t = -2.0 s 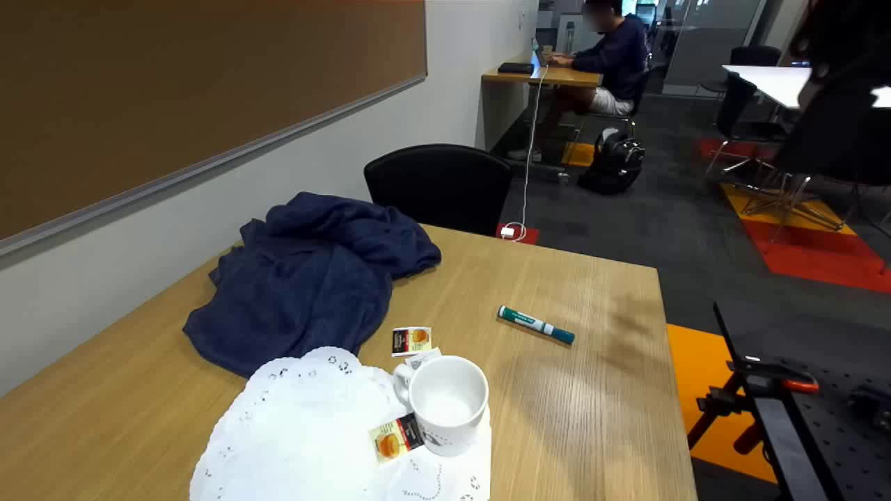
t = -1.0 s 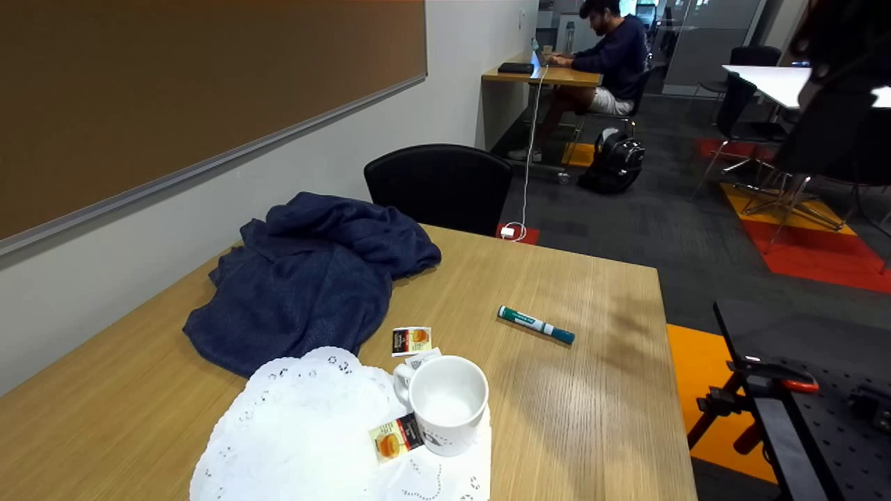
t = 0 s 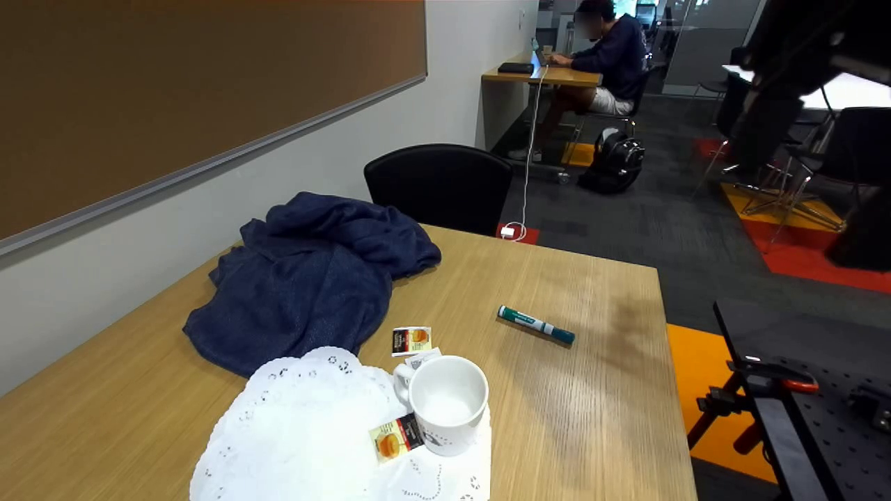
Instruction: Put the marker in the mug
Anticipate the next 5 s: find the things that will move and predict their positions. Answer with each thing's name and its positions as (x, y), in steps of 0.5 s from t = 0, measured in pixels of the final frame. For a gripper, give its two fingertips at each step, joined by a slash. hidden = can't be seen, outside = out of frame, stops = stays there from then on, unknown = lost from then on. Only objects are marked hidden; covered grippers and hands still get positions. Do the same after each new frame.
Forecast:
gripper: (738, 165)/(844, 257) (647, 182)/(651, 234) (609, 207)/(580, 242) (590, 231)/(554, 262) (579, 249)/(548, 283) (568, 269)/(544, 304) (574, 290)/(556, 325) (571, 290)/(552, 325) (554, 294)/(534, 329) (545, 304)/(524, 338) (529, 319)/(512, 343)

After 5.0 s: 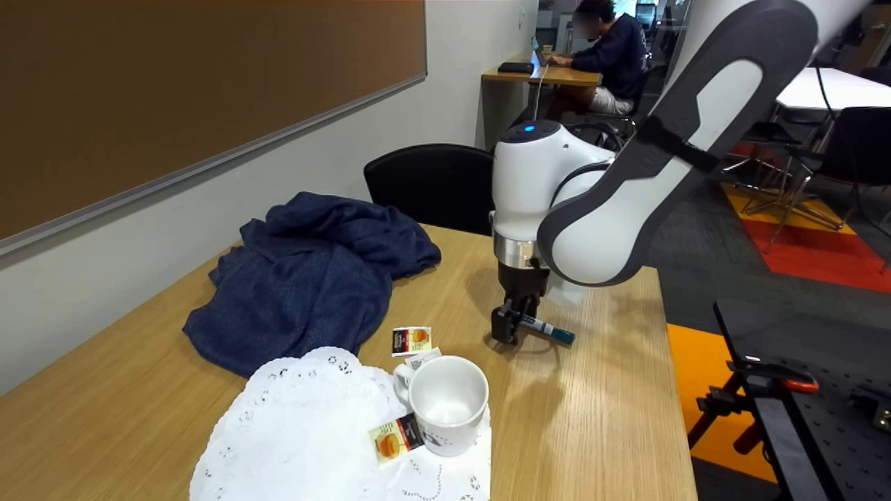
green and white marker: (536, 326) (531, 328) (540, 303) (551, 276) (557, 255) (554, 251) (551, 248) (538, 250) (501, 254) (461, 256) (434, 252)
gripper: (529, 319)/(512, 343) (519, 318)/(513, 325) (525, 299)/(519, 305) (525, 268)/(520, 275) (543, 243)/(538, 251) (531, 235)/(527, 243) (525, 241)/(521, 249) (517, 243)/(512, 251) (478, 245)/(475, 253) (434, 254)/(433, 262) (414, 244)/(416, 250)

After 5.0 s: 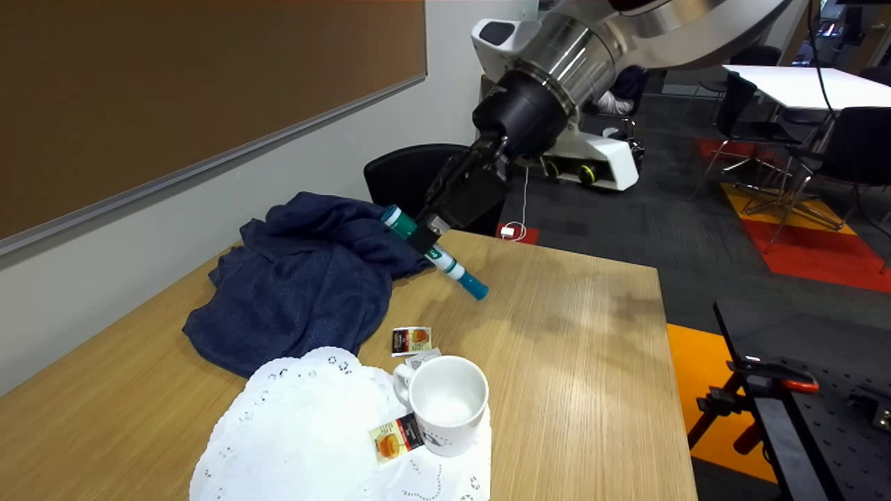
green and white marker: (434, 252) (458, 263) (467, 276) (467, 283) (460, 300) (452, 321) (445, 340) (442, 354) (437, 360) (437, 375) (435, 386)
gripper: (414, 244)/(416, 250) (446, 262)/(456, 267) (442, 262)/(452, 268) (444, 271)/(457, 276) (435, 289)/(447, 296) (431, 305)/(442, 314) (431, 332)/(440, 342) (429, 352)/(437, 363) (424, 339)/(447, 371) (424, 324)/(457, 368) (419, 281)/(451, 322)

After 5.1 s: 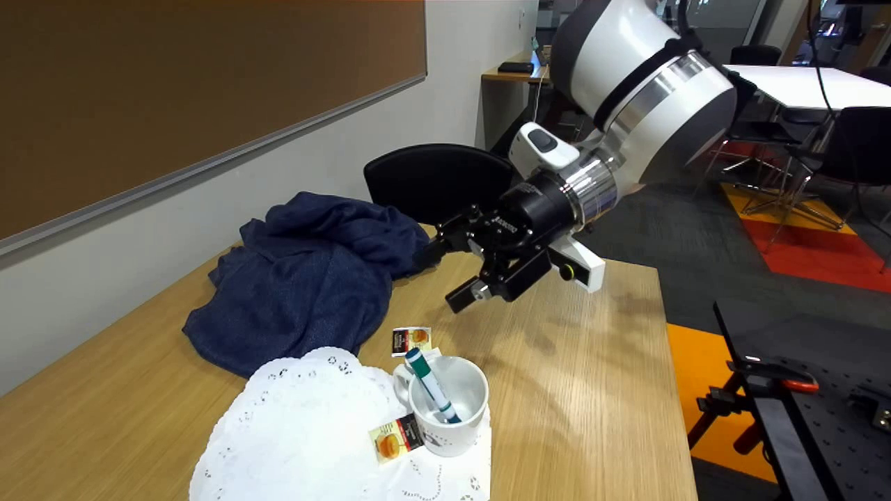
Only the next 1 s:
gripper: (419, 270)/(452, 310) (433, 191)/(473, 228) (448, 172)/(500, 211)

